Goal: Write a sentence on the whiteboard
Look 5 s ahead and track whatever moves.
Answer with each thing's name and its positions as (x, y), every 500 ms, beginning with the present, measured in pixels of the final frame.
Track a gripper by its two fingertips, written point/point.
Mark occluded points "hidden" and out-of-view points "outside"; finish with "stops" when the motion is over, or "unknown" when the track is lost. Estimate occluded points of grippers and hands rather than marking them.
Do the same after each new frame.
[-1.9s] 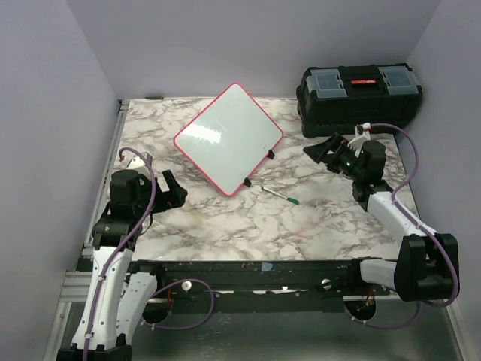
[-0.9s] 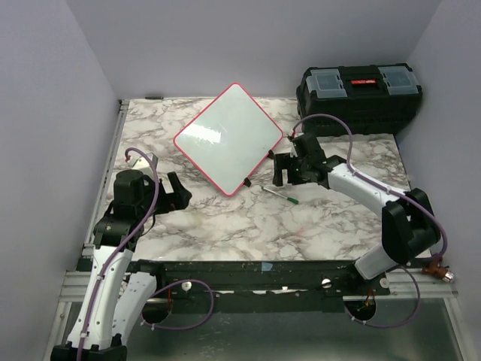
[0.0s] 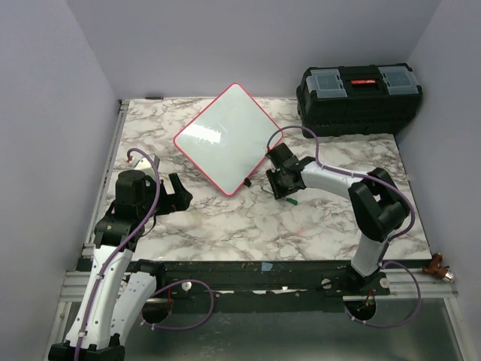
white marker pen: (278, 194) (277, 195) (276, 188) (275, 177) (275, 166) (276, 161) (276, 158) (276, 156) (276, 156) (276, 156) (266, 156)
green marker cap: (292, 201) (285, 205) (278, 202) (272, 193) (268, 182) (268, 176) (267, 172) (266, 171) (265, 170) (264, 170) (252, 169)
robot's left gripper: (166, 198)/(191, 195) (167, 198)/(191, 195) (166, 197)/(191, 194) (165, 192)/(189, 190) (201, 189)/(218, 189) (232, 185)/(246, 189) (247, 175)/(260, 178) (261, 167)/(270, 169) (265, 169)/(272, 171) (268, 171)/(269, 171) (258, 168)/(259, 169)
robot's right gripper: (275, 197)/(282, 194) (277, 195)/(277, 195) (276, 191)/(276, 190) (272, 183)/(272, 183) (275, 167)/(275, 167) (276, 162)/(276, 162) (275, 157)/(275, 157) (274, 158)/(274, 158) (273, 159)/(273, 159) (270, 157)/(273, 161) (264, 150)/(278, 157)

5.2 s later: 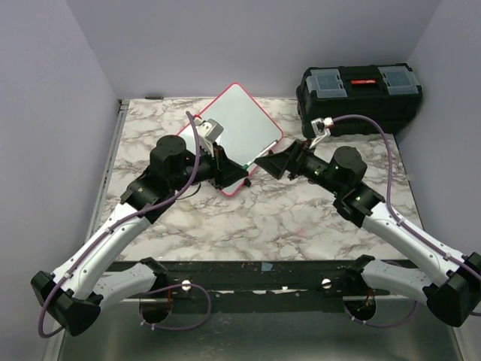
white marker pen: (260, 155) (260, 172) (261, 179) (261, 181) (261, 182) (262, 184) stops
green marker cap: (243, 168) (235, 183) (235, 189) (235, 191) stops
robot's left gripper: (247, 171)/(248, 172) (237, 188)/(238, 190) (239, 192)/(240, 194) (240, 193)/(240, 195) (240, 194)/(241, 196) (240, 195)/(241, 197) (240, 197)/(240, 199) (240, 196)/(241, 198) (240, 197)/(241, 199) (238, 195)/(239, 197) (236, 194)/(237, 196)
robot's right gripper: (256, 159)/(268, 156) (252, 181)/(251, 167) (251, 185)/(249, 177) (250, 184)/(249, 180) (250, 187)/(249, 184) stops

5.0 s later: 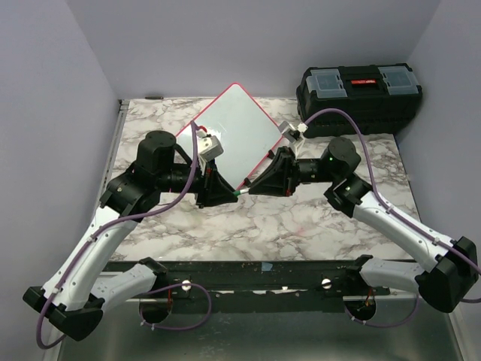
white marker pen: (260, 187) (267, 178) (272, 169) (292, 154) (299, 155) (302, 156) (301, 157) (297, 159) (288, 153) (278, 147) (271, 147)
green marker cap: (233, 194) (221, 191) (224, 193) (232, 203) hidden hidden (268, 220) stops
robot's left gripper: (236, 194)/(237, 196) (224, 191)/(225, 194) (226, 192)/(227, 193) (237, 206)/(239, 207) (250, 210)/(251, 211) (248, 209)/(254, 213) (237, 178)/(256, 187) (192, 126)/(213, 128) (181, 110)/(194, 110) (190, 113)/(196, 111) (195, 121)/(198, 120)
robot's right gripper: (250, 189)/(250, 187) (263, 180)/(263, 179) (264, 169)/(265, 169) (290, 150)/(291, 150) (297, 152)/(298, 152) (297, 152)/(299, 152) (296, 153)/(297, 153) (290, 154)/(291, 154) (283, 150)/(284, 150) (269, 144)/(270, 144) (264, 143)/(265, 144)

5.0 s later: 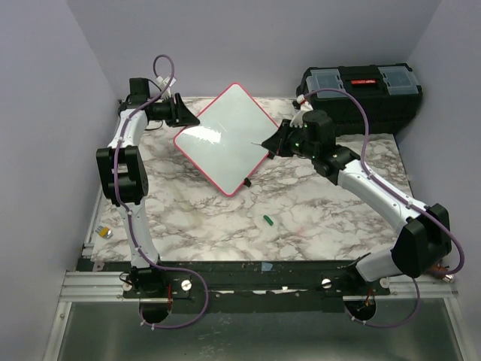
white marker pen: (271, 147) (269, 143) (265, 140) (242, 138) (217, 135) (208, 138) (206, 138) (206, 137) (205, 138) stops
robot's right gripper: (264, 143)/(265, 143) (264, 142)/(265, 142) (258, 139)/(259, 139) (231, 138)/(232, 138) (209, 131)/(210, 131) (200, 136)/(201, 135) (200, 138)/(201, 138) (201, 137)/(202, 136) (199, 139)/(200, 138) stops

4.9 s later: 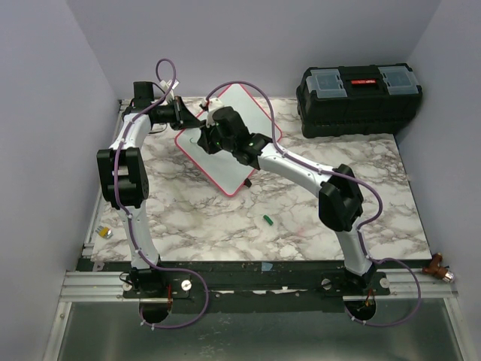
white marker pen: (205, 141) (208, 142) (210, 144) (208, 146) (218, 143) (226, 145) (223, 141) (220, 136) stops
robot's left gripper: (202, 123)/(202, 123) (202, 123)/(202, 123) (202, 123)/(202, 123) (202, 123)/(203, 123) (204, 122)/(204, 122) (208, 120)/(208, 120) (209, 120)/(209, 120) stops
robot's right gripper: (200, 142)/(201, 142) (204, 141)/(205, 140) (204, 147)/(205, 147) (200, 148)/(202, 147) (213, 139)/(214, 138) (221, 144)/(223, 143) (224, 138)/(225, 138) (214, 132)/(215, 132) (212, 137)/(213, 136) (212, 135)/(214, 134) (214, 131)/(216, 131)

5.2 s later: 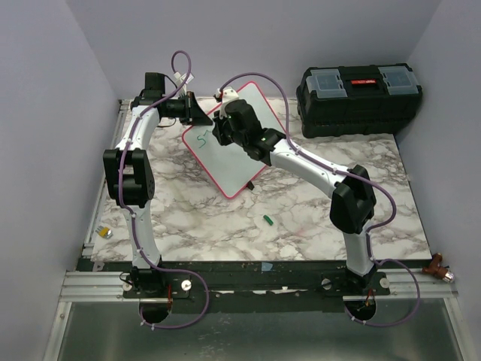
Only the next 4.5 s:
white marker pen: (220, 132) (218, 128) (216, 125) (217, 127) (218, 132) (215, 131) (217, 134) (221, 140) (223, 138) (233, 140)
robot's right gripper: (214, 131)/(216, 131) (211, 130)/(212, 129) (209, 125)/(210, 124) (212, 127)/(213, 126) (212, 131)/(214, 130) (209, 130)/(210, 129) (210, 133)/(211, 132) (217, 142)/(218, 141) (217, 136)/(218, 136) (225, 137)/(226, 136)

